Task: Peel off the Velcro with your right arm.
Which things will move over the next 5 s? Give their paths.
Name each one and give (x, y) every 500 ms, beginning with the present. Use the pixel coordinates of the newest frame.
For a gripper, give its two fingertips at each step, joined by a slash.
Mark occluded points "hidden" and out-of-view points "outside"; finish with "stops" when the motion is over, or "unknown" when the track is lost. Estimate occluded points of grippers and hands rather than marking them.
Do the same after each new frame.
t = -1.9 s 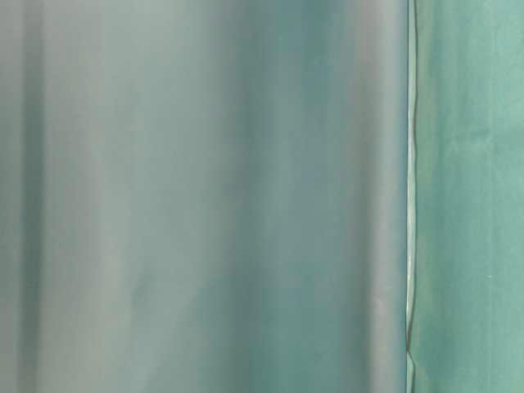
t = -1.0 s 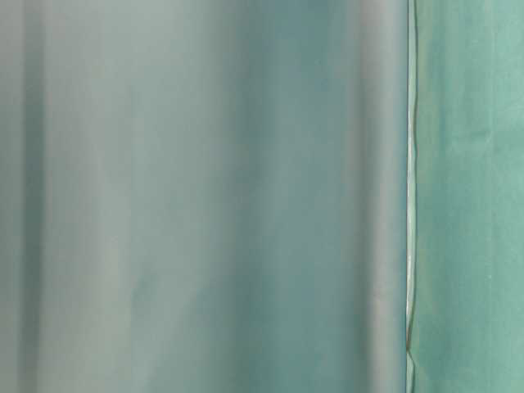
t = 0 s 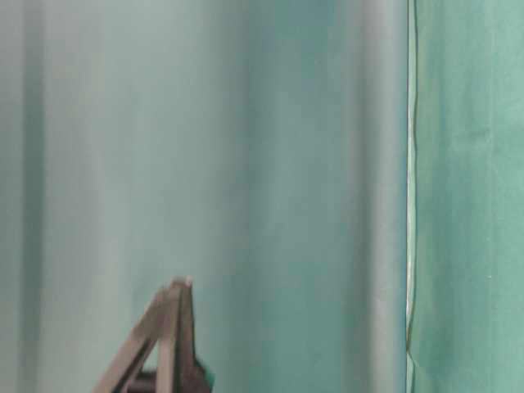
black Velcro strap: hidden hidden hidden hidden hidden hidden hidden hidden hidden (377, 196) (273, 219)
left gripper: (183, 280)/(179, 280) (218, 219)/(213, 217) (319, 227)/(312, 223) (390, 219)/(373, 217) (476, 219)/(446, 216) outside outside outside outside (389, 235)/(385, 230) (287, 252)/(284, 249)

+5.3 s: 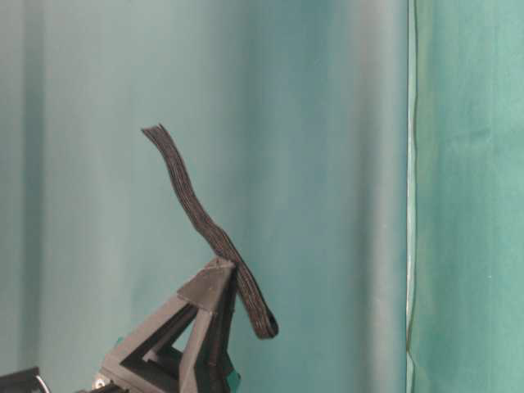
black Velcro strap: (211, 233) (212, 241) (212, 246) (211, 246) (211, 246) (212, 247) (215, 249) (215, 249) (217, 250) stops
left gripper: (227, 263)/(224, 260) (221, 267)/(222, 265) (218, 269)/(219, 269) (217, 269)/(219, 269) (216, 269)/(218, 269) (218, 271)/(220, 270) (222, 273)/(224, 272) stops
right gripper: outside (136, 47)/(195, 37) (151, 108)/(209, 100) (154, 123)/(214, 118) (158, 138)/(219, 137) (161, 144)/(218, 145) (166, 145)/(213, 147) (174, 147)/(203, 147) (171, 150)/(200, 150) (175, 155)/(209, 156) (180, 155)/(215, 155)

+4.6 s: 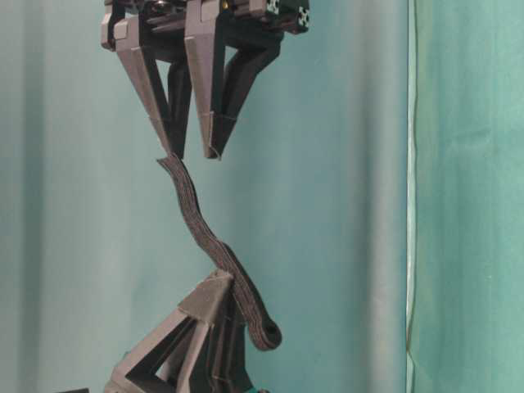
right gripper: (177, 157)/(212, 157) (180, 155)/(216, 154) (184, 152)/(221, 152) (187, 151)/(224, 150) (189, 151)/(225, 150) (192, 151)/(223, 150) (197, 152)/(221, 151) (200, 152)/(217, 151) (202, 152)/(215, 151) stops

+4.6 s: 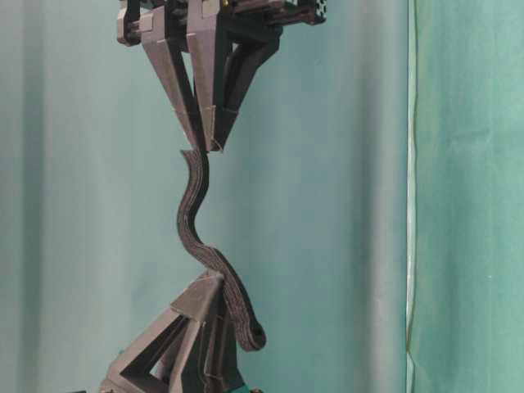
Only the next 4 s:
right gripper: (202, 152)/(215, 151) (206, 152)/(216, 152) (209, 152)/(218, 152) (214, 155)/(221, 156) (221, 170)/(228, 171) (228, 191)/(236, 192) (236, 220)/(244, 221) (255, 243)/(263, 244) (247, 200)/(255, 201)

